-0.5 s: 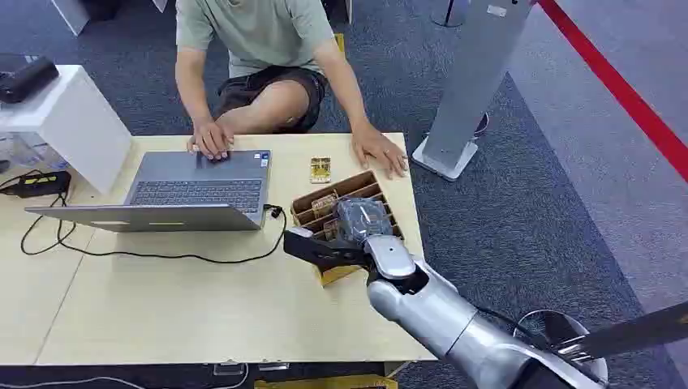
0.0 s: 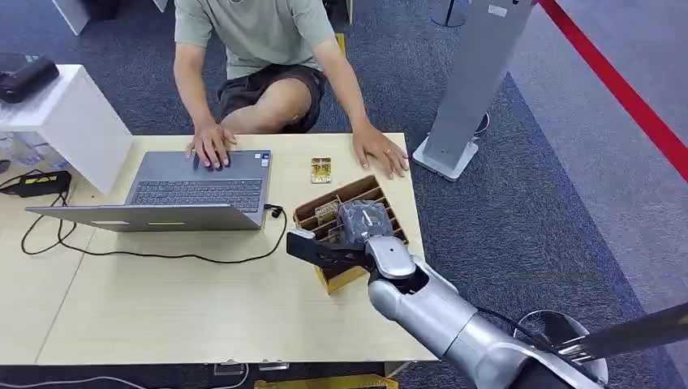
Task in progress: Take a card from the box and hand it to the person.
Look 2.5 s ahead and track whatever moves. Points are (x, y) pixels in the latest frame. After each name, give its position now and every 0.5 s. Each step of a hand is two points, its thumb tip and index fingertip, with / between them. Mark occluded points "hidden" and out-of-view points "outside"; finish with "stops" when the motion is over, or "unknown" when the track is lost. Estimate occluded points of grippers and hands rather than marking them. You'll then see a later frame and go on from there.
small gold card: (339, 234) (339, 228) (334, 165) (320, 128) (321, 165) (319, 174)
five-fingered robot hand: (341, 237)/(343, 226) (342, 230)/(344, 219) (338, 170)/(340, 156) (323, 132)/(325, 118) (329, 161)/(331, 131) (334, 154)/(341, 91)
human hand on the right: (367, 168)/(390, 177) (367, 168)/(390, 177) (360, 157)/(382, 167) (324, 120)/(335, 132) (319, 153)/(330, 162) (318, 150)/(332, 162)

